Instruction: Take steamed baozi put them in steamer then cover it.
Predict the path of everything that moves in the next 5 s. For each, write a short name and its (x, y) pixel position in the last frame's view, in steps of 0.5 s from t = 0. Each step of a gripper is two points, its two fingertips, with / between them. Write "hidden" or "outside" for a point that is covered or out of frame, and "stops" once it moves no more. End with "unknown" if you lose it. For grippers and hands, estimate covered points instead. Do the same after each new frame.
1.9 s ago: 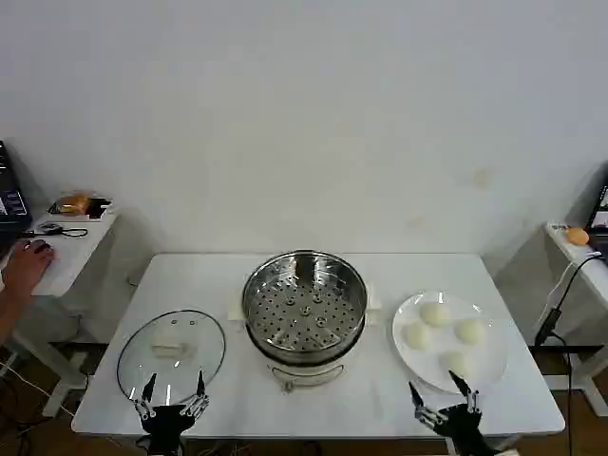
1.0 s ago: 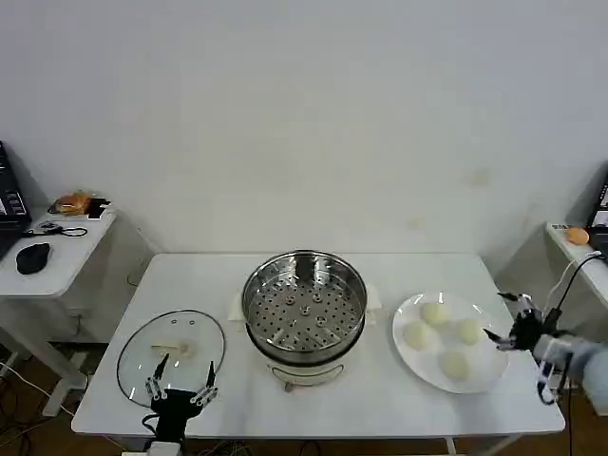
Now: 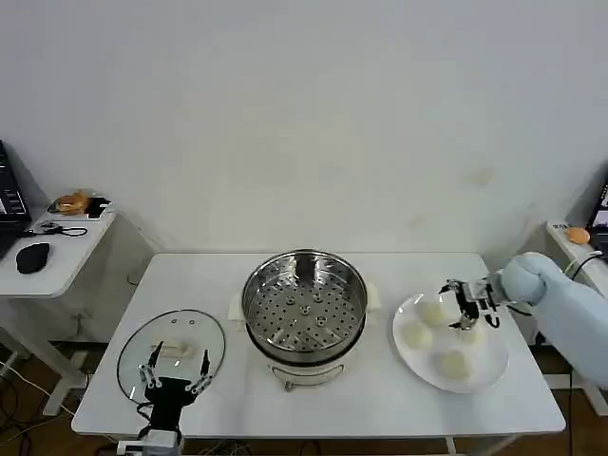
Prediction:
white baozi: (435, 313) (435, 313) (435, 313) (437, 309) (438, 297) (398, 251) (328, 249) (302, 272) (298, 282) stops
robot's left gripper: (168, 341)/(207, 347) (161, 338)/(200, 344) (158, 337)/(197, 343) (157, 335)/(197, 342) (150, 334)/(190, 340) (141, 338)/(182, 343) (144, 345)/(184, 347) (141, 346)/(181, 347) (141, 347)/(181, 347) (142, 346)/(181, 346) (141, 340)/(180, 341)
robot's right gripper: (443, 328)/(434, 301) (441, 329)/(431, 303) (439, 328)/(430, 305) (442, 327)/(434, 307) (437, 299)/(430, 279) (385, 245)/(376, 223) (320, 263)/(305, 244) (308, 290)/(289, 276) (308, 294)/(287, 283) (313, 288)/(287, 273) (333, 263)/(310, 240)

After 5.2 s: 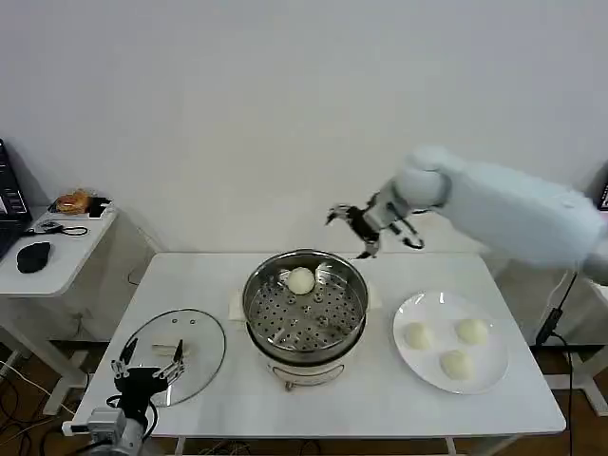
white baozi: (418, 335) (418, 335) (418, 335) (417, 335) (416, 334) (417, 333) (430, 311) (400, 269) (337, 262) (298, 279) (274, 302)
robot's left gripper: (141, 335)/(181, 336) (150, 329)/(189, 331) (146, 332)/(184, 334) (141, 333)/(180, 334) (140, 332)/(179, 334) (140, 331)/(179, 332) (141, 329)/(180, 331) (142, 325)/(181, 327) stops
robot's right gripper: (369, 265)/(350, 238) (435, 330)/(423, 299) (437, 355)/(427, 325) (420, 351)/(411, 323) (417, 351)/(409, 327) (422, 350)/(414, 327) (430, 321)/(423, 297) (387, 280)/(381, 255) (325, 278)/(320, 252) (280, 306)/(276, 281) (267, 323)/(264, 298)

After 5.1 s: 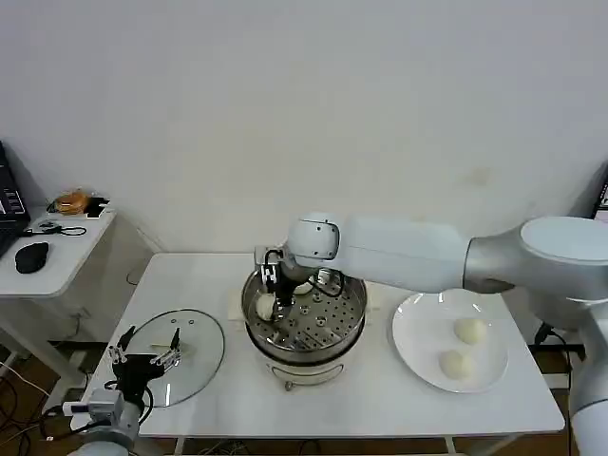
white baozi: (456, 364) (456, 364) (456, 364) (456, 364) (456, 364) (456, 364) (456, 364) (456, 362) (458, 351) (431, 289) (362, 252)
robot's left gripper: (138, 323)/(177, 325) (140, 323)/(179, 324) (144, 323)/(182, 325) (147, 325)/(185, 328) (150, 329)/(188, 332) (146, 328)/(184, 332) (143, 331)/(181, 334) (144, 331)/(182, 334) (144, 331)/(182, 334) (142, 331)/(180, 333) (136, 329)/(175, 332)
robot's right gripper: (267, 324)/(264, 299) (274, 313)/(270, 282) (339, 295)/(332, 263) (426, 317)/(417, 285) (477, 360)/(465, 328) (467, 375)/(456, 344) (460, 386)/(450, 354) (459, 381)/(451, 357) (455, 362)/(447, 338) (421, 298)/(414, 273) (353, 272)/(342, 248)

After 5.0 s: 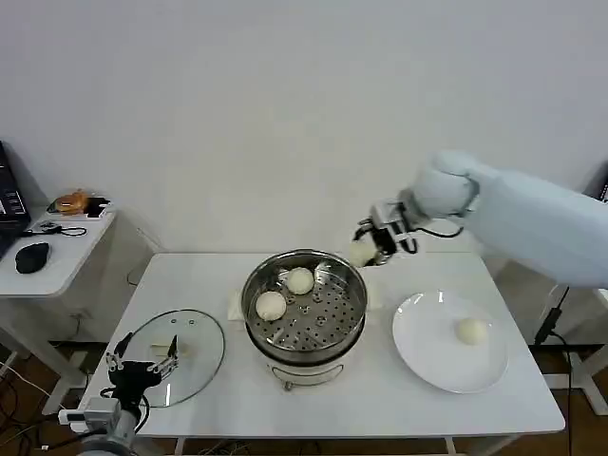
white baozi: (362, 252) (307, 297) (300, 326) (302, 333) stops
white baozi: (470, 331) (470, 331) (470, 331) (470, 331) (470, 331) (470, 331) (470, 331) (470, 331) (470, 331) (468, 329) (461, 302)
robot's right gripper: (353, 272)/(342, 248) (311, 320)/(293, 300) (309, 346)/(287, 328) (313, 342)/(286, 320) (338, 297)/(318, 269) (422, 294)/(409, 264) (472, 325)/(463, 295) (484, 342)/(475, 313) (472, 345)/(464, 317) (469, 345)/(464, 323) (470, 332)/(465, 310)

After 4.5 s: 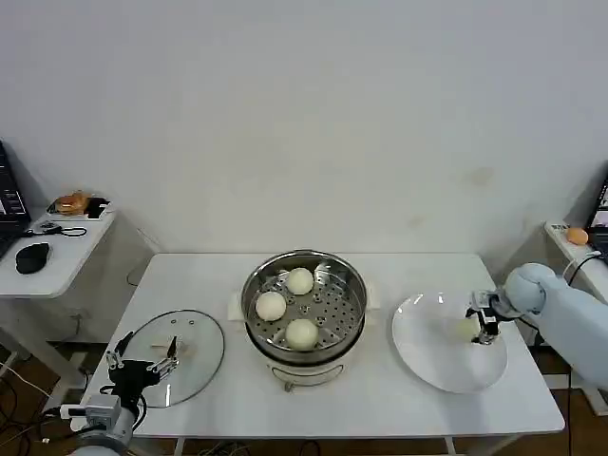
white baozi: (468, 329) (461, 302) (432, 264) (357, 254) (338, 267) (333, 284) (329, 300) stops
robot's left gripper: (137, 329)/(175, 333) (133, 329)/(172, 332) (136, 327)/(176, 330) (130, 323)/(169, 326) (128, 324)/(168, 326) (129, 324)/(168, 326) (129, 323)/(169, 325) (129, 322)/(168, 325) (127, 322)/(167, 324) (131, 327)/(170, 329) (128, 331)/(163, 344)
robot's right gripper: (469, 345)/(464, 323) (470, 332)/(465, 310) (427, 277)/(423, 253) (348, 267)/(345, 241) (323, 295)/(323, 270) (323, 312)/(325, 287) (326, 317)/(328, 287) (323, 302)/(326, 271) (318, 272)/(331, 240) (357, 239)/(387, 220) (434, 286)/(468, 279)

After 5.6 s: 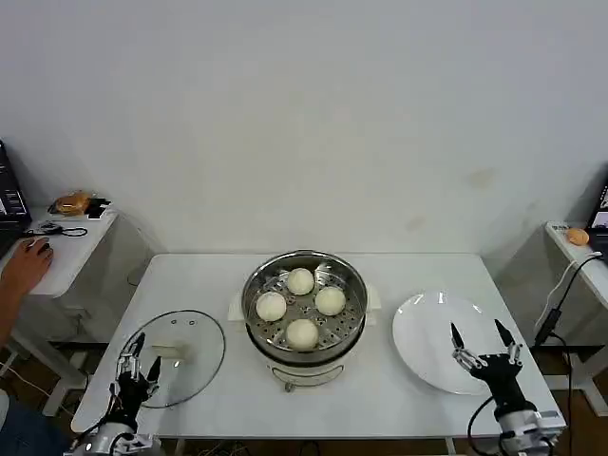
glass lid with cream handle: (171, 358) (171, 358) (170, 358) (167, 355) (159, 347) (151, 332) (158, 307) (202, 291) (234, 287) (268, 290) (297, 294)
robot's left gripper: (151, 337)/(165, 357) (160, 331)/(169, 351) (165, 323)/(170, 336) (168, 329)/(168, 329) (164, 322)/(164, 322) (144, 307)/(144, 307) (150, 277)/(150, 277) (197, 263)/(197, 263) (226, 257)/(226, 257) (264, 253)/(264, 253) (296, 262)/(296, 262)
robot's right gripper: (458, 319)/(495, 317) (465, 329)/(503, 329) (465, 335)/(503, 335) (460, 336)/(498, 336) (456, 337)/(494, 335) (446, 340)/(484, 335) (437, 344)/(474, 337) (430, 353)/(467, 344) (411, 361)/(447, 351) (398, 364)/(433, 353) (392, 366)/(426, 355)

